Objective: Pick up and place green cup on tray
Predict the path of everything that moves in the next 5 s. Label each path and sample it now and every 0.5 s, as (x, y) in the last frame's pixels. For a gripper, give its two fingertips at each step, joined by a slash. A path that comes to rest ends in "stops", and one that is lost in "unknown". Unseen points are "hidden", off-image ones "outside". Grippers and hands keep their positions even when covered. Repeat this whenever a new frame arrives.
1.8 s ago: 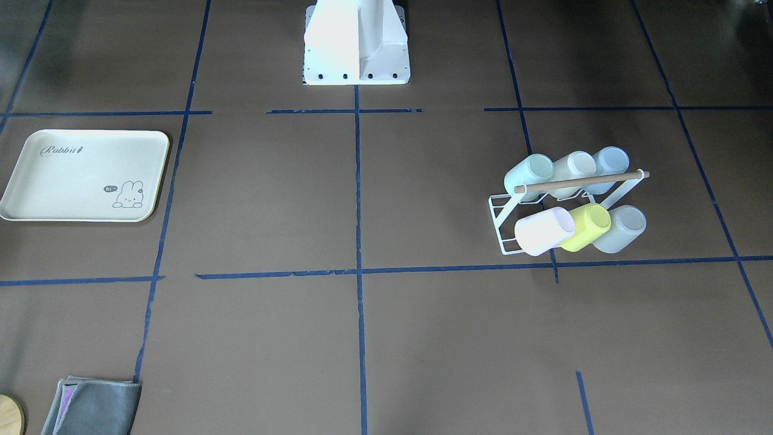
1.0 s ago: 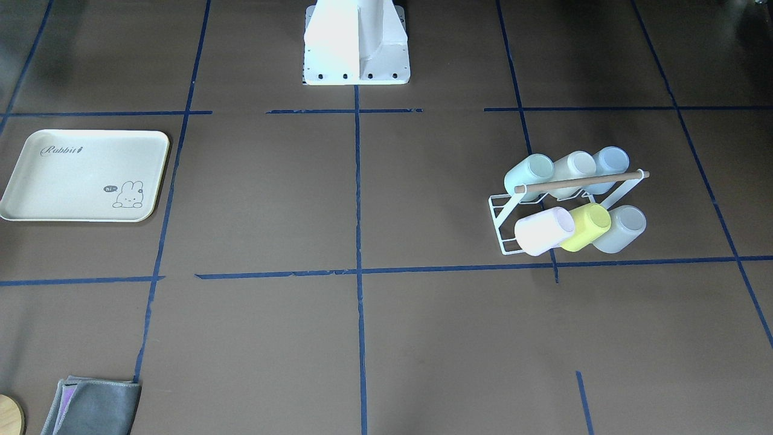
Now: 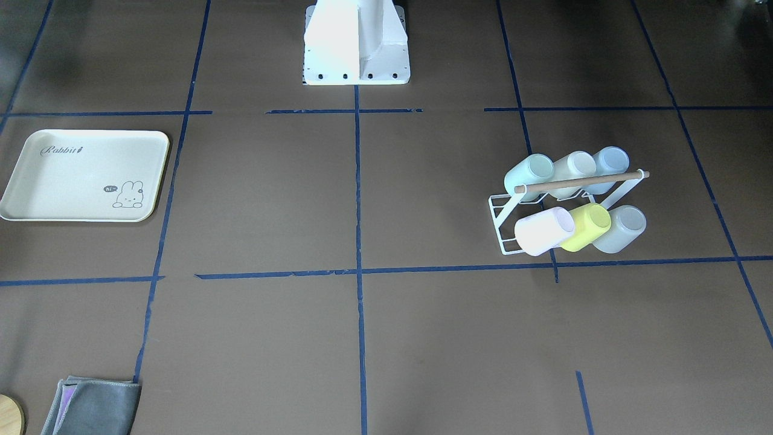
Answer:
robot's right gripper: outside outside outside (18, 172)/outside (32, 171)/outside (35, 172)/outside (38, 177)/(4, 177) (44, 177)/(10, 177) (43, 178)/(14, 178) (39, 180)/(18, 180) (32, 181)/(29, 181)

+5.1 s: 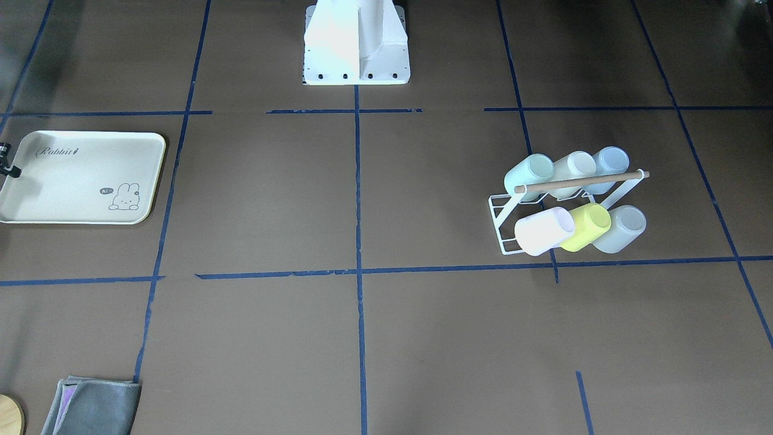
white rabbit tray: (82, 178) (88, 173) (114, 173) (189, 183) (264, 193) (319, 196) (350, 192) (366, 190) stops
robot's left gripper: outside outside outside outside outside outside outside outside outside outside/(756, 141) (731, 154)/(674, 133)
robot's right gripper: (32, 181)/(30, 181) (35, 178)/(33, 179) (28, 166)/(26, 166) (55, 179)/(53, 179) (162, 196)/(160, 197) (271, 188)/(269, 188) (296, 179)/(294, 180) (304, 178)/(284, 183) (269, 188)/(227, 194) (181, 206)/(130, 212) (79, 206)/(23, 216)

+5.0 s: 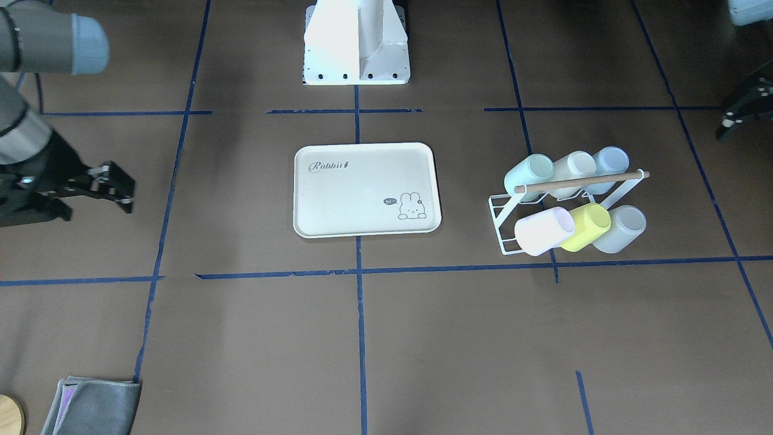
robot's left gripper: (737, 156)/(681, 134) (685, 131)/(630, 110) (665, 118)/(616, 100) (681, 114)/(639, 95) (680, 113)/(641, 95) (688, 108)/(661, 88) (654, 118)/(649, 97) (600, 116)/(613, 101) (564, 114)/(585, 102) (525, 127)/(554, 112) (510, 142)/(543, 124)
robot's right gripper: (87, 206)/(31, 216) (9, 204)/outside outside outside outside outside outside outside outside outside outside

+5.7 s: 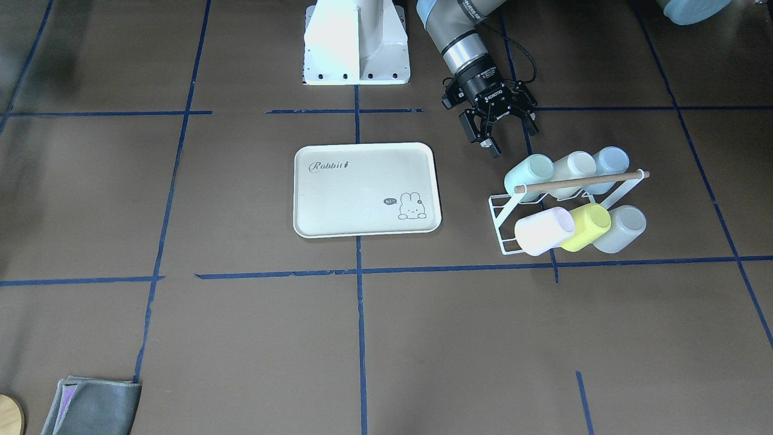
pale green cup: (529, 176) (529, 176) (529, 176) (529, 176) (531, 176) (532, 176) (533, 176) (536, 175) (539, 168) (542, 161) (540, 150)
robot's left gripper: (502, 157)/(535, 137) (497, 169)/(530, 148) (506, 180)/(539, 158) (515, 187)/(547, 164) (520, 191)/(550, 168) (525, 193)/(554, 171) (528, 194)/(554, 175) (531, 193)/(554, 176) (533, 188)/(555, 172) (536, 178)/(560, 162) (547, 168)/(571, 152)

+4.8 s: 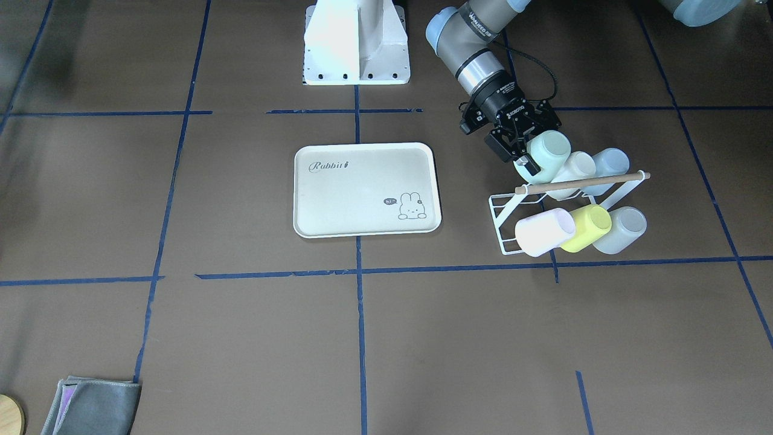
pale green cup: (543, 157) (534, 138) (525, 119) (487, 119) (438, 126) (397, 132) (365, 139) (348, 146) (345, 154) (344, 162) (346, 170)
robot's left gripper: (541, 174)/(564, 158) (556, 158)/(579, 143) (537, 130)/(555, 120) (489, 125)/(488, 120) (441, 137)/(422, 132) (392, 160)/(368, 151) (367, 163)/(342, 148) (355, 175)/(330, 159) (350, 177)/(327, 159) (353, 184)/(331, 166) (356, 193)/(334, 176)

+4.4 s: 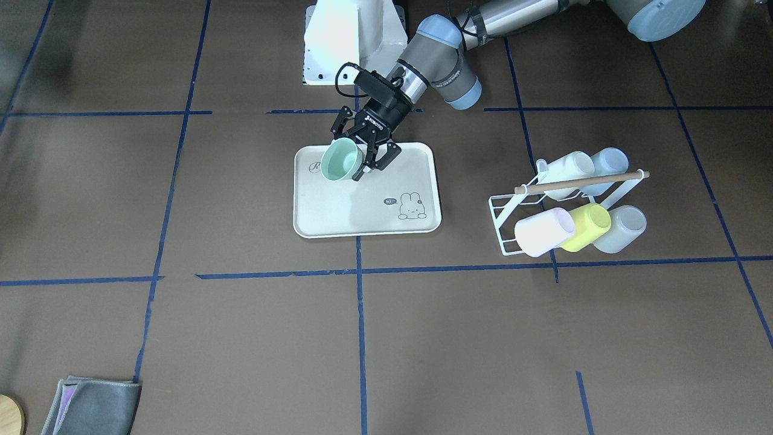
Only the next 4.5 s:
pale green cup: (343, 161) (346, 168) (348, 176) (351, 181) (353, 186) stops
robot's left gripper: (351, 181)/(329, 162) (356, 192)/(334, 175) (358, 196)/(336, 179) (361, 200)/(339, 183) (366, 202)/(338, 181) (366, 200)/(334, 176) (361, 192)/(326, 164) (421, 198)/(379, 164) (619, 217)/(564, 185) outside/(760, 202)

